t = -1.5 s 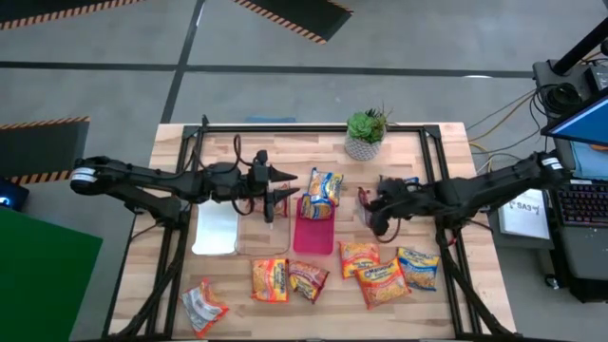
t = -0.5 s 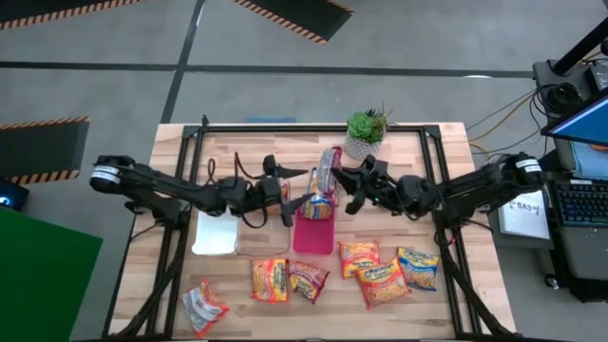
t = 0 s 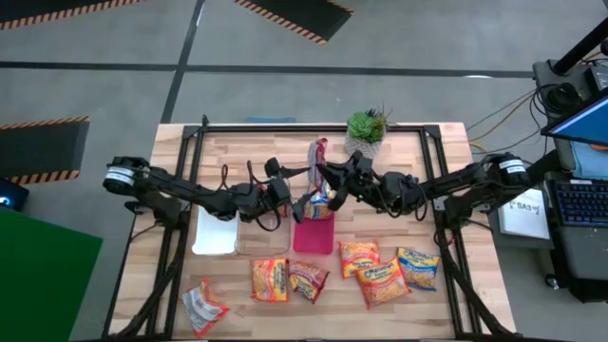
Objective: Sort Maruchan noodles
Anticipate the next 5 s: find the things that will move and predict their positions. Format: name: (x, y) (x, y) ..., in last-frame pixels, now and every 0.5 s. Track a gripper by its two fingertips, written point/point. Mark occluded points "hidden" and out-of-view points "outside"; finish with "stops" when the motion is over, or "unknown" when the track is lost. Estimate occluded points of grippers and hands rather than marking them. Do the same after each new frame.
dark red noodle packet: (316, 163) (310, 174) (304, 184) (294, 197) (272, 210) stops
robot's left gripper: (310, 168)/(319, 186) (306, 158)/(317, 171) (307, 170)/(309, 172) (288, 205)/(288, 208) (267, 218)/(266, 221) (265, 212)/(264, 215) (265, 206)/(264, 215) (259, 190)/(259, 203) (261, 185)/(261, 198) (280, 183)/(282, 197) (287, 187)/(288, 202)
robot's right gripper: (318, 162)/(318, 162) (308, 162)/(308, 162) (308, 168)/(311, 162) (323, 172)/(328, 163) (325, 177)/(329, 168) (323, 180)/(328, 171) (325, 183)/(330, 174) (325, 183)/(330, 174) (335, 184)/(341, 176) (344, 177)/(346, 176) (338, 181)/(338, 181)

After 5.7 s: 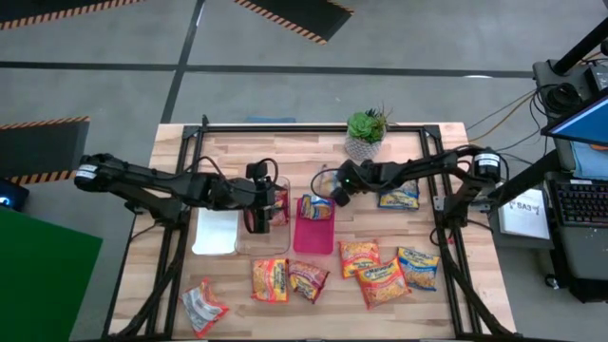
blue noodle packet: (333, 184) (342, 187) (348, 188) (351, 187) (355, 188) (362, 187) (349, 188) (326, 183) (317, 177) (317, 180) (318, 198)
robot's left gripper: (286, 191)/(287, 205) (287, 191)/(288, 205) (288, 195)/(289, 209) (289, 198)/(290, 213) (292, 197)/(292, 212) (294, 196)/(294, 211) (296, 198)/(296, 213) (312, 190)/(317, 207) (308, 173)/(321, 192) (314, 182)/(316, 184) (316, 194)/(317, 195)
robot's right gripper: (344, 181)/(344, 181) (359, 186)/(359, 186) (355, 203)/(359, 198) (347, 208)/(353, 197) (353, 202)/(353, 202) (365, 185)/(365, 185) (355, 195)/(356, 195) (327, 182)/(327, 181) (317, 182)/(317, 182) (315, 184)/(316, 182) (325, 191)/(327, 181)

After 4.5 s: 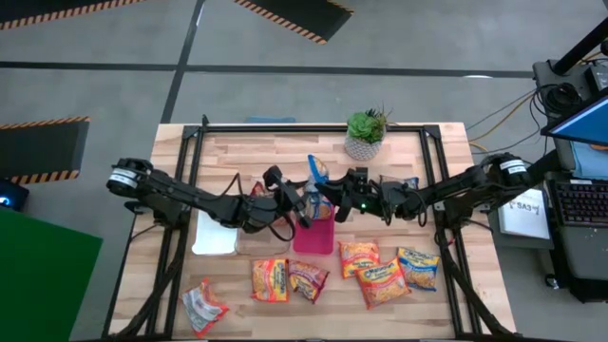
blue noodle packet: (317, 180) (318, 198) (314, 229) (313, 237) (312, 239) (311, 233) (312, 229) (313, 223) (313, 216) stops
robot's left gripper: (314, 182)/(316, 184) (316, 194)/(317, 195) (313, 234)/(312, 235) (312, 238)/(312, 239) (312, 237)/(312, 238) (307, 232)/(307, 234) (288, 213)/(287, 221) (293, 220)/(291, 228) (309, 224)/(308, 232) (308, 199)/(309, 206) (307, 198)/(308, 206)
robot's right gripper: (315, 184)/(316, 182) (325, 191)/(327, 181) (342, 217)/(340, 202) (329, 232)/(324, 217) (321, 244)/(315, 230) (317, 235)/(317, 234) (318, 225)/(318, 225) (320, 211)/(320, 211) (319, 210)/(319, 210) (319, 212)/(319, 212) (323, 208)/(323, 208)

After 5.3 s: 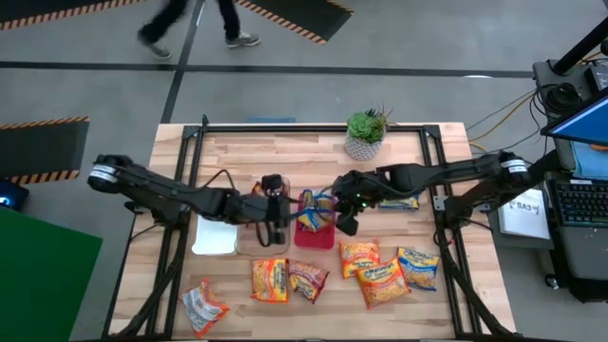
orange noodle packet: (360, 259) (360, 259) (360, 259) (359, 257) (357, 254) (358, 247) (354, 241) (342, 237) (333, 235) (329, 237) (321, 236)
robot's left gripper: (302, 204)/(303, 212) (296, 229)/(295, 238) (295, 236)/(295, 245) (296, 236)/(295, 245) (297, 235)/(296, 244) (305, 236)/(304, 245) (310, 224)/(311, 235) (317, 220)/(319, 241) (320, 220)/(322, 241) (324, 226)/(325, 239) (320, 230)/(320, 233)
robot's right gripper: (333, 210)/(333, 210) (351, 248)/(351, 248) (360, 256)/(361, 247) (357, 253)/(358, 239) (357, 248)/(357, 242) (355, 245)/(355, 245) (359, 232)/(359, 232) (344, 232)/(344, 231) (332, 237)/(332, 237) (329, 240)/(329, 238) (333, 239)/(333, 227)

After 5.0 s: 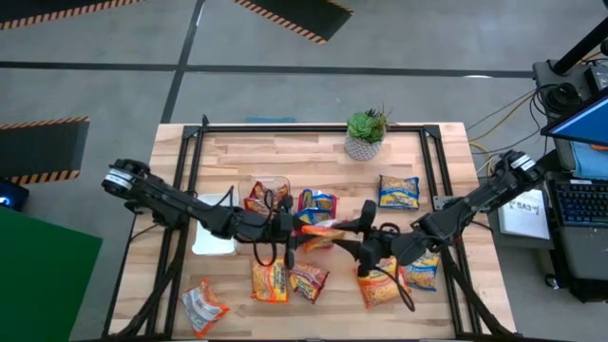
orange noodle packet: (321, 236) (275, 212) (250, 210) (225, 208) (211, 205) (213, 201) (215, 197) stops
robot's left gripper: (320, 230)/(320, 233) (276, 203)/(277, 205) (217, 200)/(219, 202) (218, 212)/(218, 215) (224, 211)/(223, 214) (221, 209)/(220, 211) (224, 200)/(221, 204) (226, 185)/(224, 190) (220, 185)/(219, 193) (218, 182)/(217, 193) (246, 175)/(248, 189)
robot's right gripper: (333, 239)/(333, 227) (346, 219)/(349, 204) (346, 207)/(349, 193) (345, 201)/(348, 188) (344, 205)/(347, 192) (344, 206)/(346, 193) (344, 206)/(346, 192) (344, 206)/(346, 192) (344, 206)/(347, 193) (346, 214)/(350, 201) (383, 214)/(392, 208)

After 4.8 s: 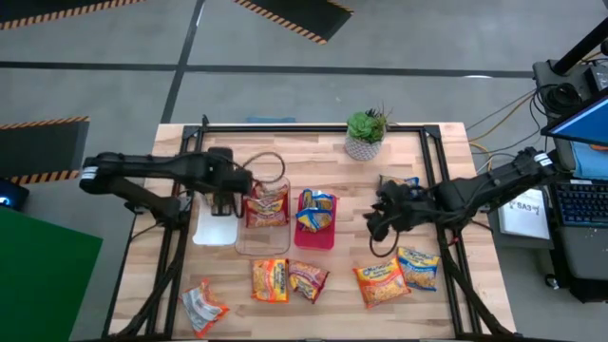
blue noodle packet: (399, 192) (399, 192) (399, 192) (377, 203) (366, 207) (365, 208) (364, 207) (363, 207) (364, 206) (359, 204) (353, 202)
robot's left gripper: (231, 176)/(231, 190) (263, 177)/(265, 192) (282, 199)/(284, 213) (289, 206)/(291, 220) (295, 217)/(296, 232) (298, 224)/(299, 238) (299, 223)/(299, 238) (301, 223)/(301, 237) (301, 223)/(302, 237) (298, 221)/(298, 235) (297, 218)/(297, 232)
robot's right gripper: (364, 216)/(371, 208) (395, 199)/(405, 194) (391, 191)/(399, 187) (368, 203)/(368, 203) (357, 203)/(358, 202) (366, 207)/(375, 199) (376, 203)/(387, 197) (371, 204)/(380, 200) (369, 204)/(375, 201) (369, 201)/(369, 201) (353, 194)/(353, 194)

